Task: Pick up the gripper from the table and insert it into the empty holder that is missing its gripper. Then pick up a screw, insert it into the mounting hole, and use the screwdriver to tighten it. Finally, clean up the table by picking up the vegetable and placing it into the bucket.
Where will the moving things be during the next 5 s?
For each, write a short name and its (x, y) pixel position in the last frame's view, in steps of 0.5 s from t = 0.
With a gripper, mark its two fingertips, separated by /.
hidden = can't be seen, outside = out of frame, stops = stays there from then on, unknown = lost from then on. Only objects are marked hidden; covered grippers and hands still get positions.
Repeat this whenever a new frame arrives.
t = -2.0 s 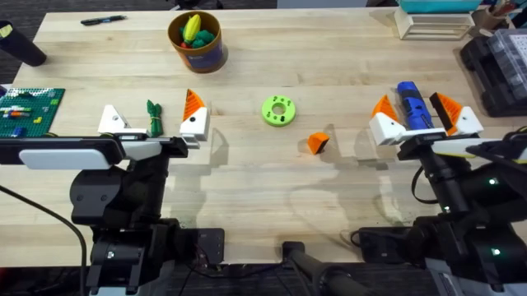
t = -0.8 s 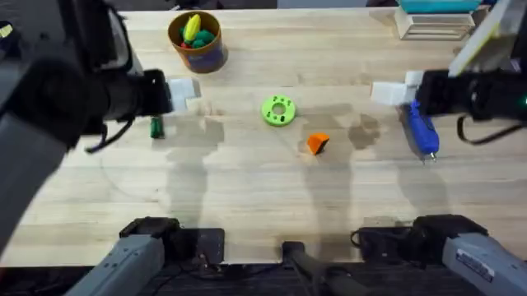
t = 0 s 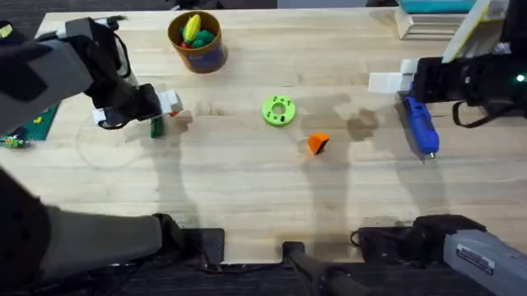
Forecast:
left gripper: (107, 113)/(178, 114) (132, 107)/(169, 113) (96, 92)/(171, 92) (51, 39)/(168, 37) (39, 21)/(170, 25) (83, 52)/(193, 61) (139, 93)/(222, 106) (163, 102)/(236, 121) (178, 103)/(248, 128) (194, 104)/(259, 135) (194, 104)/(259, 135)
right gripper: (373, 90)/(432, 89) (371, 108)/(431, 106) (371, 110)/(431, 108) (372, 90)/(431, 90) (372, 104)/(431, 103) (373, 125)/(432, 121) (374, 146)/(434, 138) (376, 148)/(435, 140) (377, 146)/(436, 138) (378, 144)/(437, 136) (344, 148)/(400, 133)

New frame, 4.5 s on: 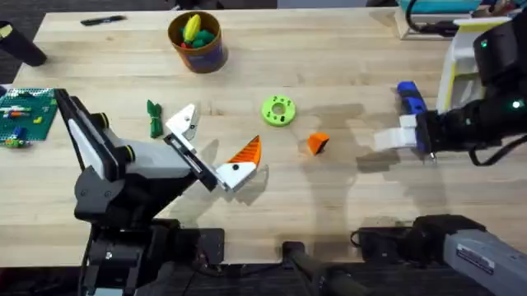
orange gripper finger: (318, 143) (318, 143) (318, 143) hidden (312, 143) (305, 132) (280, 110) (275, 123) (286, 149) (296, 151) (292, 142)
left gripper: (194, 104)/(259, 135) (194, 104)/(259, 135) (194, 104)/(259, 135) (194, 104)/(259, 135) (195, 105)/(260, 136) (202, 108)/(265, 145) (220, 119)/(274, 172) (229, 125)/(278, 186) stops
right gripper: (378, 144)/(437, 136) (344, 148)/(400, 133) (310, 153)/(362, 130) (301, 156)/(344, 133) (307, 150)/(319, 144) (301, 137)/(310, 135) (279, 107)/(290, 115) (281, 118)/(289, 130) (298, 145)/(302, 158) (308, 150)/(311, 162) (303, 142)/(304, 153)

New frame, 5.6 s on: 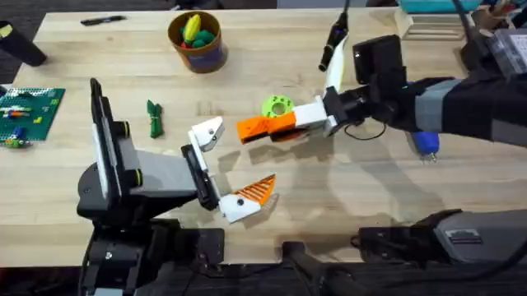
orange gripper finger: (256, 128) (244, 130) (240, 131) (237, 131) (231, 137) (228, 136) (222, 130) (219, 127) (221, 129) (226, 132) (226, 132)
left gripper: (221, 118)/(275, 174) (221, 118)/(275, 173) (221, 117)/(275, 173) (220, 116)/(274, 172) (220, 116)/(274, 172) (219, 115)/(274, 171) (217, 114)/(273, 168) (215, 113)/(271, 164) (246, 124)/(273, 168) (251, 129)/(275, 173) (252, 130)/(275, 173)
right gripper: (266, 124)/(269, 135) (255, 126)/(260, 136) (252, 127)/(257, 137) (249, 127)/(254, 138) (243, 133)/(248, 143) (239, 133)/(244, 143) (228, 126)/(233, 137) (222, 124)/(228, 134) (218, 127)/(225, 136) (229, 114)/(239, 128) (266, 88)/(274, 103)

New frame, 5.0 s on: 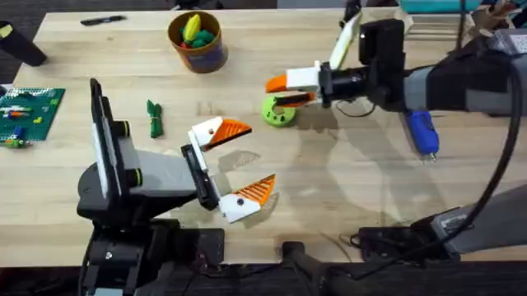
small black screw: (282, 118) (282, 118) hidden hidden hidden hidden hidden hidden (278, 76) hidden hidden
right gripper: (266, 88)/(274, 103) (276, 98)/(296, 102) (277, 108)/(296, 107) (275, 118)/(290, 113) (274, 123)/(288, 116) (277, 122)/(286, 117) (279, 116)/(283, 114) (276, 94)/(281, 93) (253, 89)/(258, 88) (213, 118)/(218, 118) (202, 128)/(207, 127)

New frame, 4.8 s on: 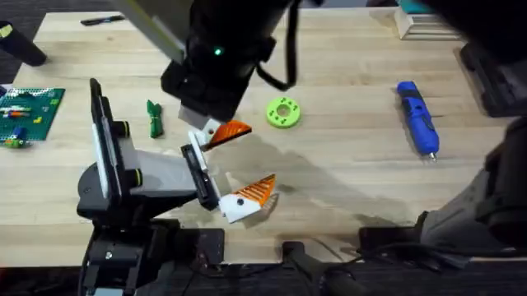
orange gripper finger: (226, 132) (226, 132) (226, 132) (226, 132) (226, 132) (226, 132) (226, 132) (226, 133) (226, 134) (227, 137) (232, 143)
left gripper: (252, 130)/(275, 173) (252, 130)/(275, 173) (252, 130)/(275, 173) (252, 130)/(275, 173) (252, 130)/(275, 173) (252, 130)/(275, 173) (252, 130)/(275, 173) (252, 130)/(275, 173) (252, 131)/(275, 173) (253, 133)/(273, 170) (257, 140)/(269, 162)
right gripper: (201, 126)/(206, 125) (204, 131)/(209, 130) (206, 134)/(211, 133) (206, 135)/(211, 134) (207, 134)/(212, 133) (206, 135)/(211, 134) (206, 135)/(211, 135) (206, 136)/(211, 135) (206, 137)/(213, 135) (216, 127)/(229, 121) (239, 101)/(268, 85)

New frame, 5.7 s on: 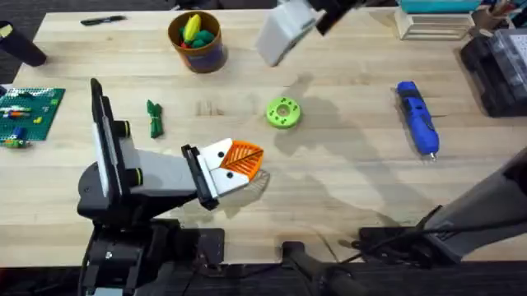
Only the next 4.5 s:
blue electric screwdriver: (418, 119) (418, 119) (418, 119) (418, 119) (418, 119) (418, 119) (415, 118) (409, 112) (397, 81) (385, 51)
right gripper: (272, 65)/(323, 35) (355, 96)/(410, 83) (399, 104)/(452, 99) (399, 106)/(448, 99) (391, 110)/(440, 104) (384, 115)/(431, 109) (390, 112)/(426, 110) (396, 99)/(420, 102) (386, 53)/(414, 58) (377, 8)/(408, 15)

